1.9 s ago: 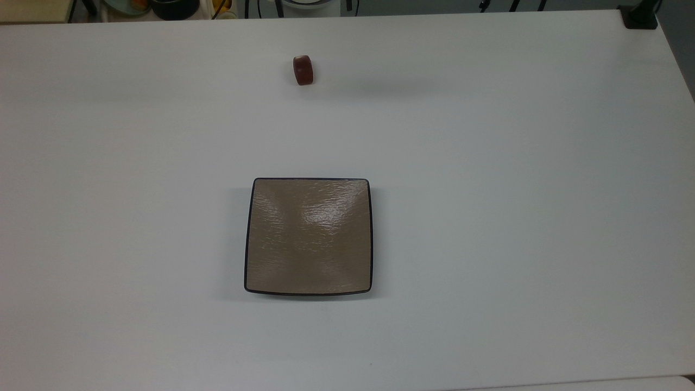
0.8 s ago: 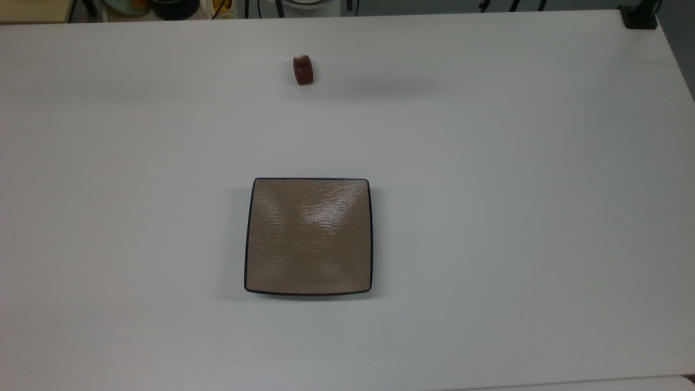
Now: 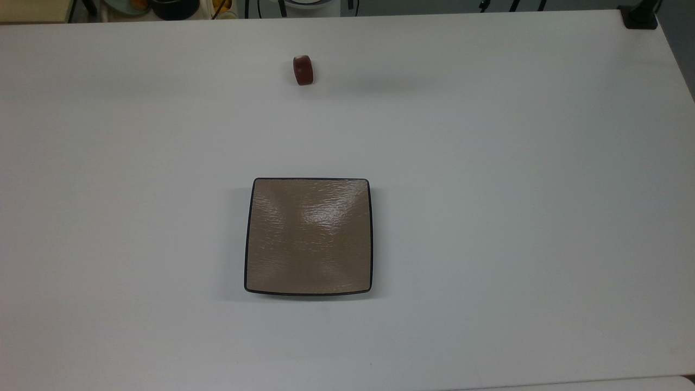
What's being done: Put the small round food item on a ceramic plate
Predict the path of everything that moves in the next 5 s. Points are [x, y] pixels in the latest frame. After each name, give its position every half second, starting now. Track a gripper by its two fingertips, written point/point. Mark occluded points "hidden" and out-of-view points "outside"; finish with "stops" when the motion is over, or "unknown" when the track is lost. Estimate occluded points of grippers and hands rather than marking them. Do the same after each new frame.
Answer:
gripper: [286, 12]/[346, 6] [285, 5]/outside [291, 4]/outside [291, 7]/[338, 2] [290, 17]/[334, 12] [291, 41]/[332, 35] [284, 58]/[325, 52] [284, 69]/[321, 63] [292, 71]/[314, 66] [296, 71]/[307, 69] [295, 67]/[303, 65]

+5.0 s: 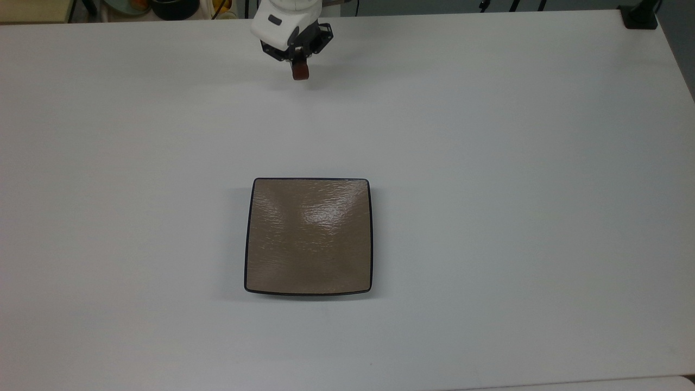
small reddish-brown food item: [300, 65] [293, 46] [290, 44] [285, 84] [283, 163] [291, 213] [307, 232] [313, 244] stops
gripper: [294, 66]/[302, 64] [286, 48]/[296, 46] [282, 34]/[294, 32] [278, 79]/[290, 77] [273, 162]/[285, 161] [285, 224]/[296, 224] [304, 238]/[315, 237] [305, 248]/[324, 247] [290, 245]/[339, 244] [290, 231]/[345, 229] [275, 96]/[339, 95]

